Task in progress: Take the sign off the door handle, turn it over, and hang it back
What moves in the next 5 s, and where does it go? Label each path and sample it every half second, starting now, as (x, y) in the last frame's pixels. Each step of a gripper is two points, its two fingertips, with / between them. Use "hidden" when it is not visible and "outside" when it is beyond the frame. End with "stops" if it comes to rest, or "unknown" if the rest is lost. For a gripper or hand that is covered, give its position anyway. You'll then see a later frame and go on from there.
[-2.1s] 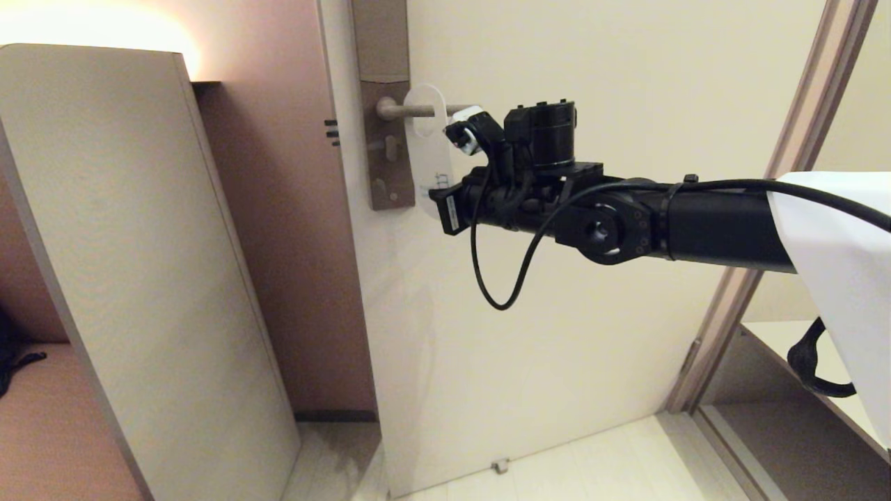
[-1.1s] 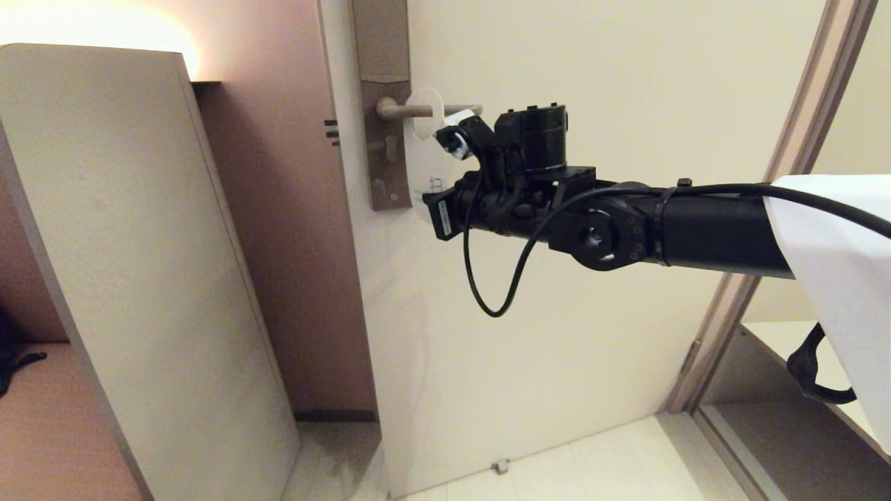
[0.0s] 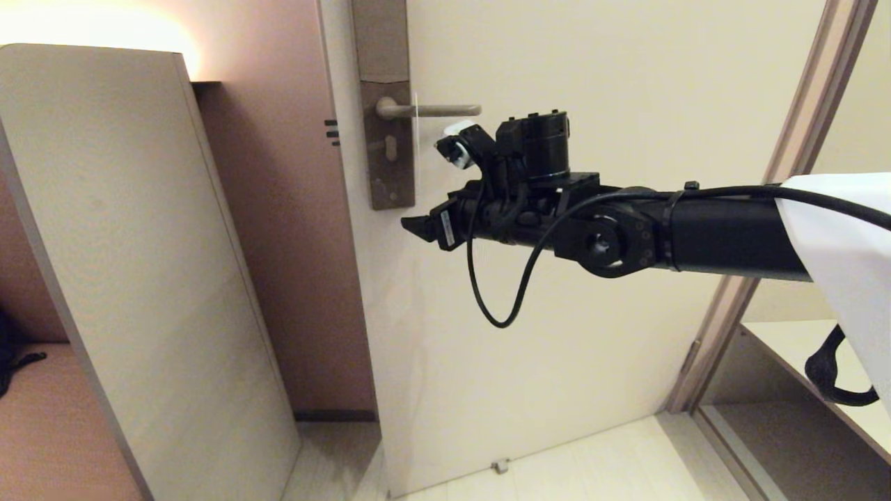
blue and white door hanger sign: (418, 157) (417, 157) (416, 157) (416, 157) (416, 157) (416, 157) (416, 157) (416, 157) (402, 157) stops
robot's right gripper: (404, 215)/(451, 190) (410, 204)/(464, 177) (415, 197)/(472, 170) (418, 198)/(470, 173) (444, 189)/(446, 188) (440, 189)/(441, 188) (431, 178)/(432, 178) (427, 176)/(429, 176) (405, 160)/(407, 160) (368, 157)/(370, 157) (384, 180)/(385, 180)

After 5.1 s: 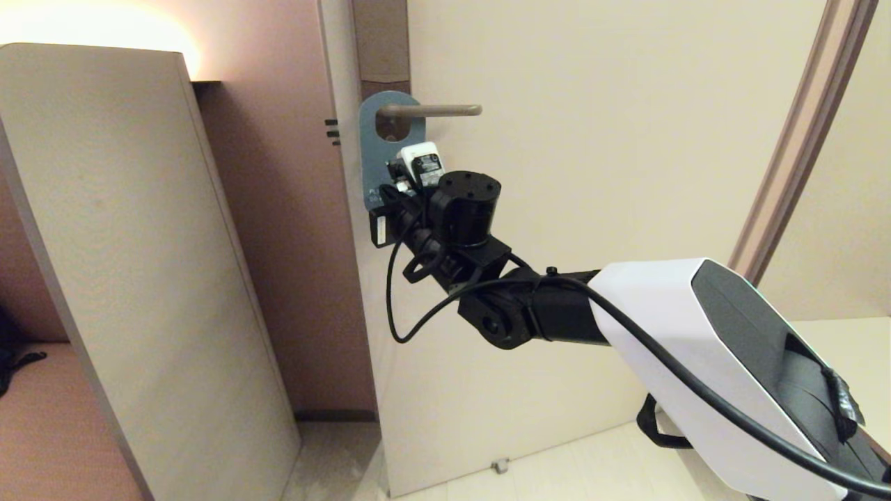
robot's right gripper: (384, 182)/(385, 182) (382, 160)/(384, 160) (381, 164)/(383, 163) (403, 181)/(404, 181) (413, 183)/(414, 183) (477, 176)/(478, 175) (594, 187)/(596, 187) (697, 215)/(699, 214) (753, 232)/(755, 232) (789, 253)/(791, 253) (827, 309)/(829, 309)

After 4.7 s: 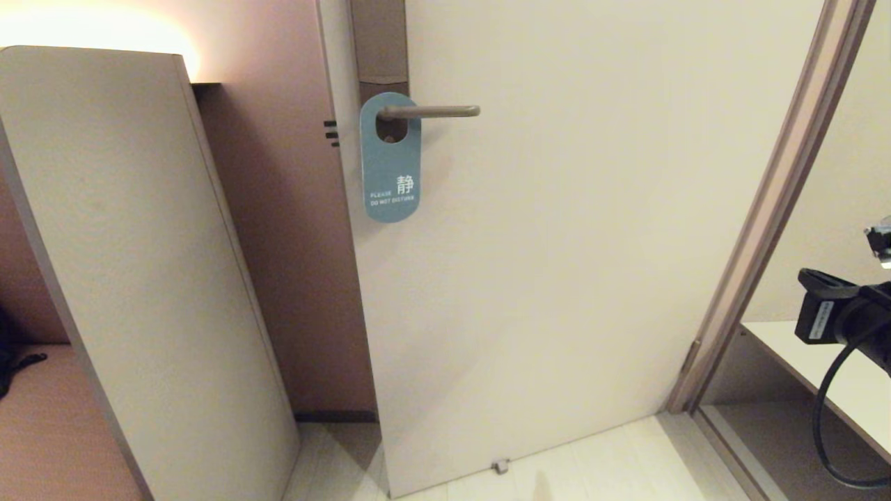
robot's right gripper: (800, 269)/(802, 269) (840, 335)/(842, 335) (863, 420)/(865, 420) (880, 477)/(882, 477) outside outside outside outside outside stops

